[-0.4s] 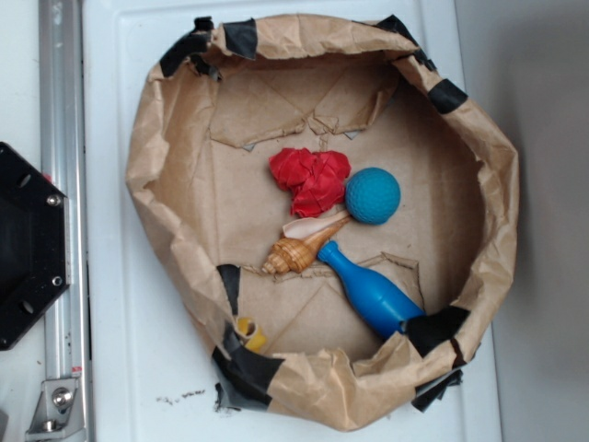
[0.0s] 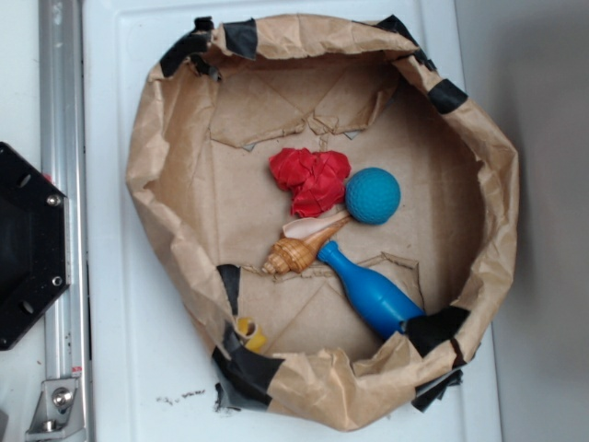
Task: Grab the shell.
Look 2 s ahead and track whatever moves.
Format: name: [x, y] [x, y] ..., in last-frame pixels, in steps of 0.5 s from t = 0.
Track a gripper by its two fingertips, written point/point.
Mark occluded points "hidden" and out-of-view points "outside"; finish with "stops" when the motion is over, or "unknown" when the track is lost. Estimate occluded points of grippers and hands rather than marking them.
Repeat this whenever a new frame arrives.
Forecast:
orange spiral seashell: [302, 243] [302, 243] [302, 243] [300, 243] [298, 226]
black robot gripper: outside [241, 158]/[265, 226] [273, 187]/[299, 251] [290, 216]/[310, 261] [292, 205]/[308, 245]

